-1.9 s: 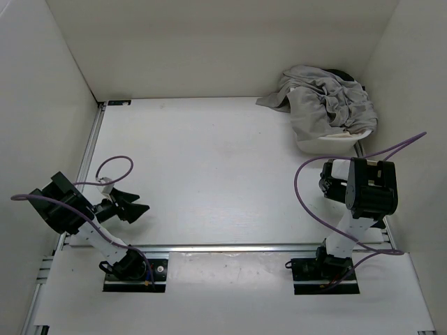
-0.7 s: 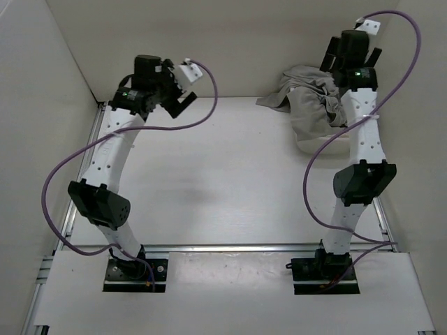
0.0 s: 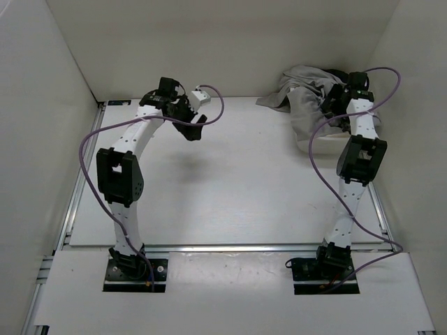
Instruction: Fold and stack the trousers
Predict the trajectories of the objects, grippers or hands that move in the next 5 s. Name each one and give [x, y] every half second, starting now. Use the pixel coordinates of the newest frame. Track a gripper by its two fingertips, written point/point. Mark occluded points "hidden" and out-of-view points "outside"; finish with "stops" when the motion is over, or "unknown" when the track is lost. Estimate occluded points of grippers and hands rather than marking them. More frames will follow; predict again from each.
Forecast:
grey trousers: [325, 102] [324, 103] [224, 128] [192, 169] [215, 187] [223, 185] [223, 185] [218, 166] [218, 179] [221, 187] [224, 193]
robot's left gripper: [190, 125]/[201, 138] [190, 126]/[199, 136] [128, 113]/[129, 113] [106, 115]/[113, 117] [141, 179]/[153, 190] [162, 186]/[172, 196] [171, 192]/[171, 192] [109, 119]/[109, 119] [87, 159]/[87, 159] [75, 166]/[75, 166] [74, 168]/[74, 168]
robot's right gripper: [324, 110]/[342, 119] [327, 106]/[327, 106] [186, 70]/[187, 69] [214, 94]/[215, 94] [258, 145]/[280, 148] [236, 144]/[256, 147] [234, 152]/[236, 152] [259, 83]/[259, 83] [314, 173]/[314, 173] [344, 171]/[344, 171] [344, 176]/[344, 176]

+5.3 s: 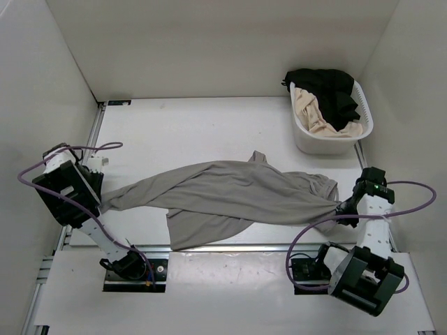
robot's left gripper: [95, 204]/[100, 204] [96, 192]/[111, 198] [133, 193]/[142, 203] [140, 195]/[140, 195] [137, 174]/[144, 179] [134, 186]/[140, 190] [135, 198]/[142, 202] [136, 195]/[136, 195] [113, 151]/[113, 151] [102, 147]/[115, 151] [103, 187]/[115, 187]
robot's right gripper: [340, 221]/[340, 221] [340, 205]/[352, 225] [329, 214]/[338, 237] [330, 220]/[332, 226] [334, 224]/[334, 224] [339, 226]/[339, 226] [340, 226]/[340, 226] [340, 227]/[340, 227] [342, 228]/[342, 228] [340, 225]/[345, 232] [339, 215]/[351, 234]

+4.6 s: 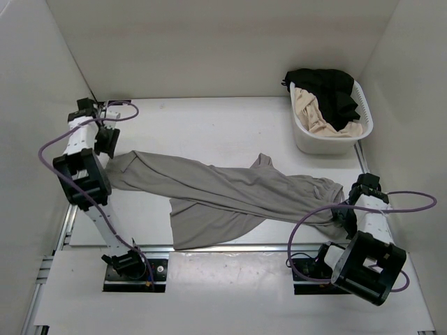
grey trousers: [223, 195] [223, 195] [230, 187] [227, 180] [220, 199] [222, 196] [225, 193] [227, 203] stops
robot's left gripper: [100, 154]/[112, 157] [104, 186]/[117, 186] [110, 176]/[110, 176] [94, 156]/[94, 156] [87, 194]/[87, 194] [106, 124]/[106, 124] [99, 191]/[99, 191] [89, 211]/[95, 211] [92, 182]/[107, 185] [111, 176]/[128, 180] [118, 187]/[118, 187]
robot's right gripper: [337, 220]/[349, 237] [337, 217]/[347, 233] [341, 205]/[341, 205] [362, 151]/[362, 151] [342, 220]/[342, 220] [385, 108]/[385, 108] [351, 217]/[351, 217] [356, 221]/[361, 240] [308, 144]/[329, 151] [265, 168]/[284, 167] [273, 172]/[273, 172]

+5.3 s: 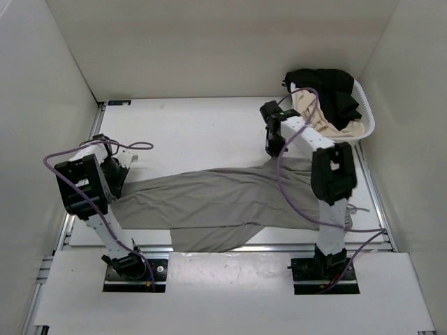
grey trousers: [229, 200] [239, 201] [241, 201] [241, 201] [239, 204] [237, 207] [250, 190] [249, 191] [249, 191] [249, 191] [243, 186]
robot's left gripper: [119, 197]/[119, 197] [118, 235]/[118, 235] [107, 170]/[123, 178] [173, 177]/[181, 190] [174, 222]/[179, 234] [178, 231]/[178, 231] [177, 238]/[177, 238] [185, 191]/[191, 206] [203, 167]/[212, 180] [216, 169]/[216, 169] [195, 149]/[195, 149]
robot's right gripper: [275, 156]/[275, 156] [289, 152]/[290, 152] [285, 154]/[309, 161] [272, 161]/[295, 164] [238, 176]/[257, 173] [246, 176]/[246, 176] [258, 131]/[258, 131] [248, 152]/[271, 154] [306, 180]/[328, 193] [319, 202]/[334, 222] [318, 201]/[333, 221]

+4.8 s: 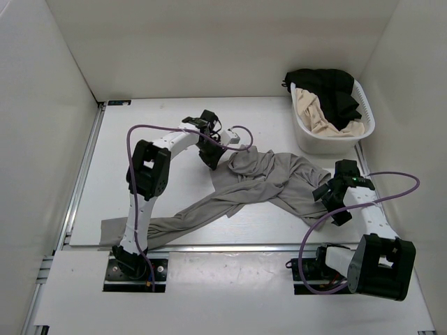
grey trousers: [249, 191] [238, 180] [236, 179] [235, 179] [228, 179] [227, 172] [233, 166] [233, 167] [233, 167] [233, 166] [229, 167]
robot's left gripper: [215, 169]/[215, 169] [158, 125]/[158, 125] [128, 130]/[146, 141] [105, 220]/[121, 230] [104, 228]/[104, 228] [80, 158]/[95, 162] [93, 173]/[112, 179] [129, 184]/[141, 198] [140, 183]/[141, 185] [135, 178]/[135, 178] [115, 182]/[115, 182]
robot's right gripper: [318, 201]/[333, 221] [318, 199]/[333, 219] [322, 204]/[338, 223] [316, 215]/[330, 234] [323, 220]/[324, 220] [350, 191]/[350, 191] [342, 194]/[349, 200] [339, 197]/[352, 209] [343, 202]/[356, 216] [347, 203]/[358, 218] [346, 212]/[346, 212]

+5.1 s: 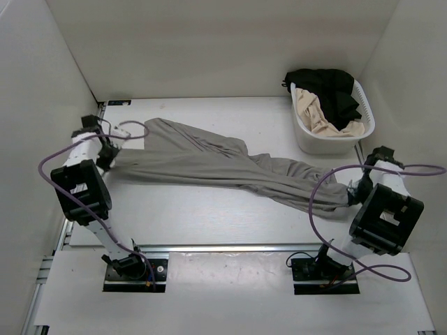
grey trousers: [229, 167] [220, 161] [220, 165] [223, 192] [223, 193] [223, 193] [223, 193] [222, 192] [221, 193] [222, 192] [223, 196]
robot's left gripper: [107, 171]/[107, 171] [78, 145]/[78, 145] [70, 154]/[70, 154] [88, 216]/[88, 216] [78, 224]/[88, 227] [95, 146]/[110, 155] [140, 125]/[155, 131] [152, 125]/[152, 125] [145, 136]/[145, 136] [132, 126]/[132, 126] [130, 173]/[132, 175]
robot's right gripper: [352, 205]/[352, 205] [375, 164]/[375, 164] [362, 177]/[362, 177] [343, 230]/[343, 230] [345, 228]/[349, 246] [360, 189]/[369, 209] [349, 169]/[362, 185] [332, 170]/[345, 183] [327, 169]/[335, 177] [333, 171]/[333, 171] [334, 183]/[334, 183]

